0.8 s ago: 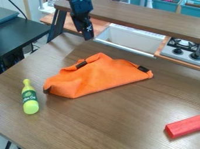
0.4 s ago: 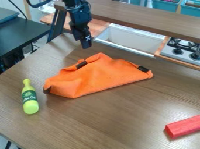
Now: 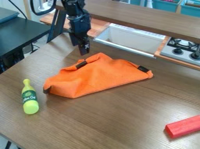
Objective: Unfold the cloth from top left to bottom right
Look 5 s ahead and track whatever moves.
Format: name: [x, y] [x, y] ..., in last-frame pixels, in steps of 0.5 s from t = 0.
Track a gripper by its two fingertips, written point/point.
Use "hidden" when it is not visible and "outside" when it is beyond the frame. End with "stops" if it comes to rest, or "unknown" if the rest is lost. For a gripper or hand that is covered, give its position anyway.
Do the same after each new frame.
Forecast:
black robot gripper: [85, 54]/[75, 45] [84, 57]/[74, 47] [82, 61]/[72, 49] [83, 63]/[72, 51] [85, 65]/[74, 54] [87, 66]/[76, 58] [87, 64]/[80, 62] [88, 59]/[82, 58] [89, 54]/[83, 55] [97, 55]/[92, 57] [100, 61]/[94, 61]

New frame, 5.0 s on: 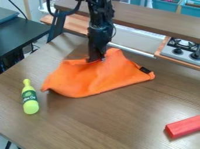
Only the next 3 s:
orange cloth: [96, 74] [96, 75] [95, 78] [94, 84] [96, 89] [99, 94] [99, 95]
black robot gripper: [100, 61]/[94, 61] [101, 62]/[95, 62] [108, 73]/[102, 71] [116, 90]/[109, 86] [116, 106]/[109, 99] [114, 118]/[108, 109] [112, 122]/[108, 113]

